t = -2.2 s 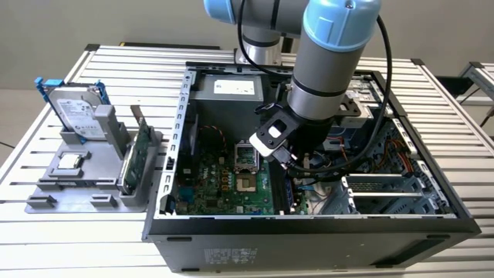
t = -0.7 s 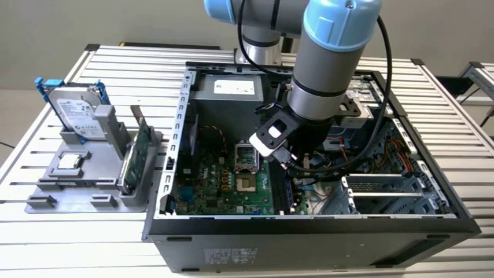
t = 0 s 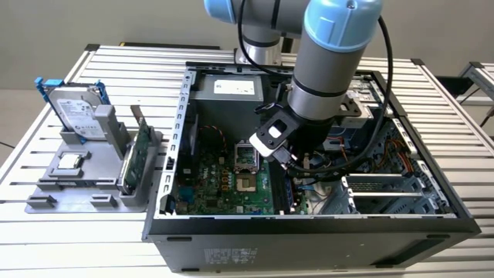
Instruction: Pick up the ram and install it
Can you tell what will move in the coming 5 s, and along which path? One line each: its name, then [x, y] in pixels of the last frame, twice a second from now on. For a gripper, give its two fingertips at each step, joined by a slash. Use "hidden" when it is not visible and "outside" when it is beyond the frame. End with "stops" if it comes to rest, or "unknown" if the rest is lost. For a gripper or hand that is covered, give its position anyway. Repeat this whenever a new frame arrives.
gripper: [289, 177]/[289, 177] [290, 174]/[290, 174] [291, 170]/[291, 170] [292, 167]/[292, 167] [293, 165]/[293, 165] [294, 162]/[294, 162] [295, 159]/[295, 159] [297, 156]/[297, 156] [298, 152]/[298, 152] [299, 149]/[299, 149] [300, 146]/[300, 146]

